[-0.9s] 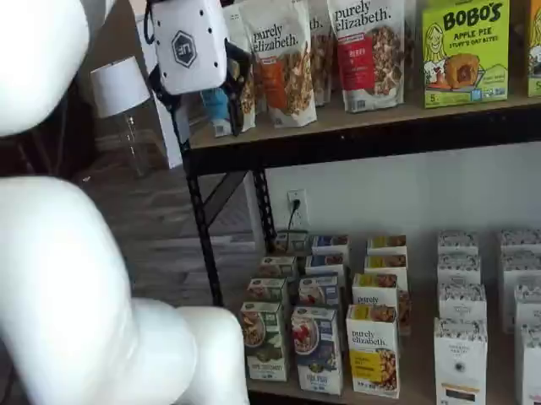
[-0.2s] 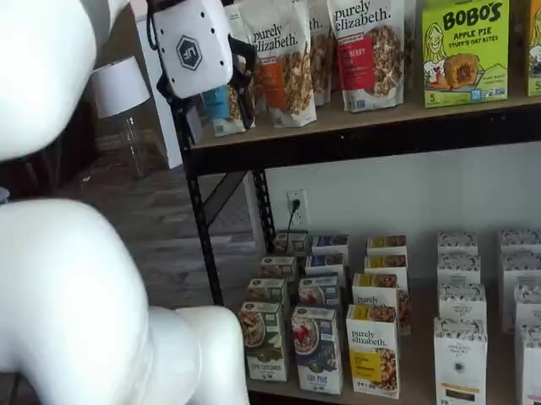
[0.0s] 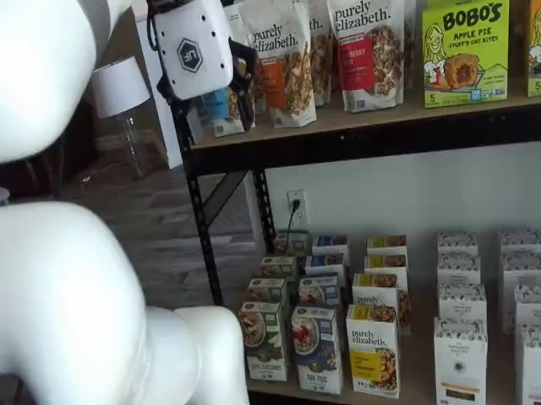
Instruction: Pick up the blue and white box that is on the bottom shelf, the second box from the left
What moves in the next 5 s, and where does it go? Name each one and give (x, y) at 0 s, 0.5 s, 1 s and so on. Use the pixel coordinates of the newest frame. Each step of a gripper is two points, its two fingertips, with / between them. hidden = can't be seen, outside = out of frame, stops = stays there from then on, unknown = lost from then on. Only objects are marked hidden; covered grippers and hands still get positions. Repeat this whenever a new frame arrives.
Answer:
gripper: (198, 133)/(246, 121) (201, 147)/(247, 137) (210, 181)/(253, 175) (217, 221)/(259, 219) (228, 249)/(268, 247) (241, 275)/(278, 272) (254, 295)/(291, 294) (257, 304)/(292, 304) (259, 305)/(292, 305) (263, 311)/(295, 311) (269, 320)/(301, 319)

